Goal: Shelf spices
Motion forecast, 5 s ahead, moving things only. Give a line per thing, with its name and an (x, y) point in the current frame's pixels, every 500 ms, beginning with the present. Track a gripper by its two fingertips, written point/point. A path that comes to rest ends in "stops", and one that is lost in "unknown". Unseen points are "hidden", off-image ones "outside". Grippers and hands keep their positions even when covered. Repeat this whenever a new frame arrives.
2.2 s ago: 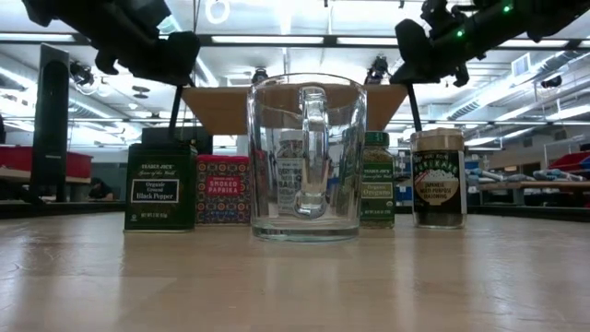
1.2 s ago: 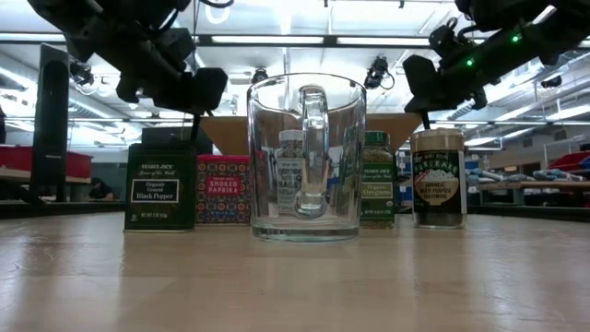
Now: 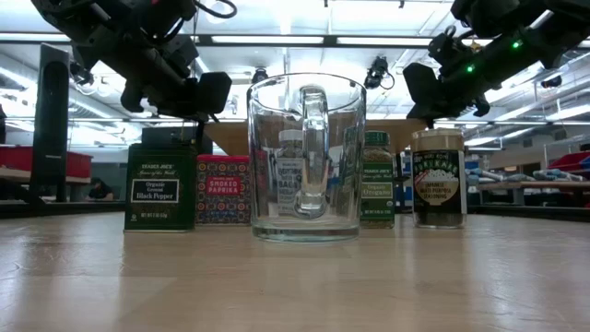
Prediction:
wooden shelf with black frame: (315, 151) (316, 151) (316, 151) (316, 150) (314, 152) (310, 155) (309, 155) (308, 156) (306, 156) stops
robot's left gripper: (209, 115)/(214, 115) (210, 116)/(218, 116) (209, 115)/(224, 114) (208, 110)/(223, 108) (206, 119)/(233, 112) (203, 114)/(232, 104) (203, 117)/(231, 107) (190, 120)/(220, 112) (189, 112)/(218, 103) (181, 105)/(211, 98) (165, 73)/(194, 67)
robot's right gripper: (403, 115)/(406, 116) (400, 115)/(407, 117) (395, 112)/(409, 116) (392, 105)/(407, 111) (391, 109)/(410, 120) (385, 99)/(404, 113) (387, 105)/(407, 121) (392, 107)/(415, 120) (392, 100)/(415, 114) (404, 110)/(430, 119) (398, 70)/(419, 82)

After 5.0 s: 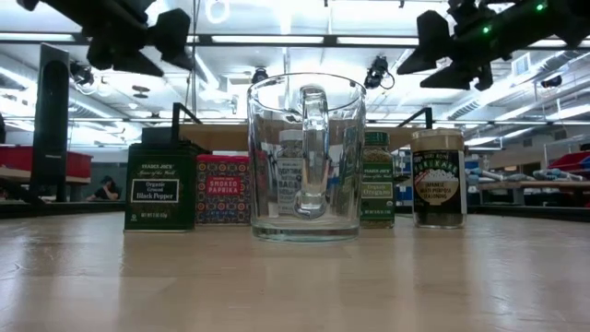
robot's left gripper: (165, 73)/(194, 67) (159, 73)/(167, 72) (160, 91)/(160, 91) (178, 96)/(178, 96) (197, 120)/(197, 120) (208, 123)/(208, 123) (211, 105)/(212, 105) (206, 17)/(208, 11) (187, 62)/(183, 44) (157, 109)/(135, 91) (163, 159)/(136, 159)
robot's right gripper: (398, 70)/(419, 82) (405, 75)/(406, 75) (404, 100)/(404, 100) (405, 105)/(405, 105) (407, 108)/(407, 108) (409, 112)/(409, 112) (398, 85)/(398, 85) (385, 16)/(385, 17) outside outside outside

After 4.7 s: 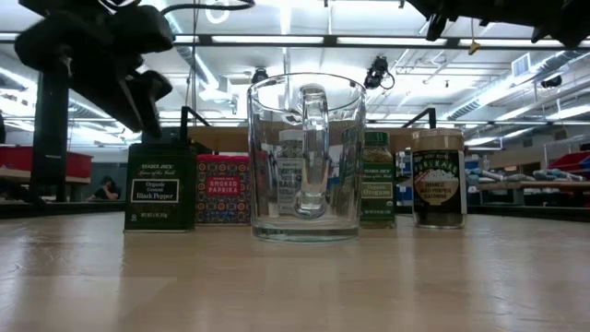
small glass spice jar: hidden hidden hidden hidden hidden (221, 89) (228, 95) (234, 107) (231, 117) (229, 120) (229, 126)
robot's left gripper: (158, 136)/(140, 132) (167, 170)/(137, 175) (168, 200)/(142, 204) (166, 203)/(154, 205) (175, 166)/(165, 167) (215, 74)/(214, 71) (223, 103)/(225, 103) (236, 112)/(234, 112) (231, 118)/(226, 116) (227, 124)/(220, 121) (228, 131)/(222, 128)

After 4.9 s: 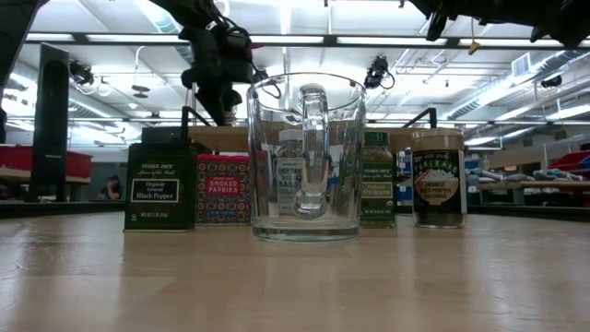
green black pepper tin: (160, 187) (160, 187) (160, 187) (160, 187) (160, 187) (160, 187) (160, 187) (160, 187) (160, 187) (176, 176) (254, 117)
robot's left gripper: (228, 131)/(221, 129) (229, 128)/(224, 125) (227, 129)/(222, 124) (232, 115)/(228, 112) (256, 56)/(247, 44) (230, 53)/(214, 35) (197, 76)/(182, 65) (171, 117)/(158, 109) (168, 146)/(143, 135) (166, 175)/(151, 171) (229, 53)/(222, 46)

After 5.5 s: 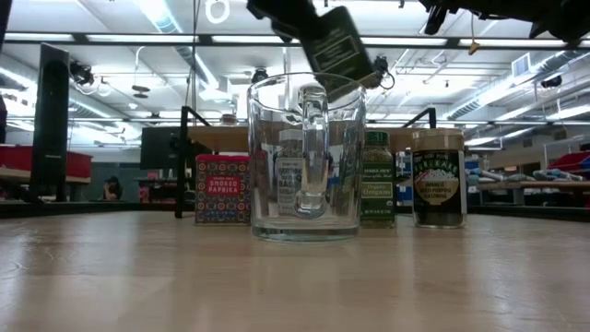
green black pepper tin: (337, 55) (401, 72) (403, 96) (399, 116) (396, 137) (394, 156) (393, 156) (388, 177) (385, 188) stops
robot's left gripper: (327, 44)/(323, 37) (386, 42)/(384, 32) (388, 81)/(391, 70) (379, 91)/(385, 80) (374, 138)/(380, 130) (377, 141)/(383, 133) (376, 142)/(384, 132) (377, 141)/(385, 130) (374, 86)/(383, 70) (267, 41)/(268, 36) (218, 132)/(216, 135)

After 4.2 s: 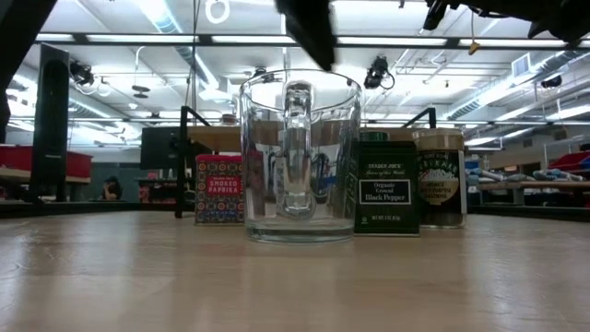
red smoked paprika tin: (223, 190) (223, 190) (223, 190) (235, 190) (246, 189) (252, 157) (275, 48) (290, 10) hidden (316, 2) (385, 6)
robot's left gripper: (329, 71)/(332, 63) (237, 71)/(235, 70) (216, 152)/(214, 155) (227, 166)/(225, 161) (235, 179)/(232, 173) (238, 168)/(238, 163) (258, 46)/(268, 35) outside outside outside outside

